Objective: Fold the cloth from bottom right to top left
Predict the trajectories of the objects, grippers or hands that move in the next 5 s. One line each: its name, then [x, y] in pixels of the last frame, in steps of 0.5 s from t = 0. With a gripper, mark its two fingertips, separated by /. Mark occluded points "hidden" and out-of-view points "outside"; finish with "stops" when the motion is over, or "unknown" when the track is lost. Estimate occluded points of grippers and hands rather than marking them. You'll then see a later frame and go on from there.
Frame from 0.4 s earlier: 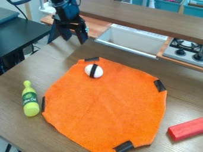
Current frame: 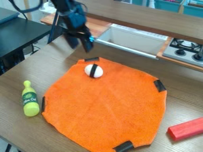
orange cloth: [105, 104] [105, 104] [105, 104] [105, 104] [105, 104] [105, 104] [105, 104] [104, 101] [102, 96] [100, 91] [97, 87]
black robot gripper: [74, 48]/[88, 52] [84, 70]/[96, 81] [94, 92]/[104, 110] [104, 112]/[112, 135] [109, 128]/[116, 149] [117, 143]/[123, 151] [120, 148]/[124, 151] [120, 136]/[123, 138] [118, 113]/[121, 115] [114, 92]/[117, 94] [104, 78]/[107, 80]

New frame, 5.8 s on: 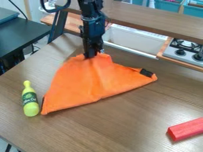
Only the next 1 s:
orange cloth: [92, 82] [91, 76] [91, 72]
black robot gripper: [88, 56]/[91, 58] [87, 51]/[89, 52] [85, 47]/[87, 48]

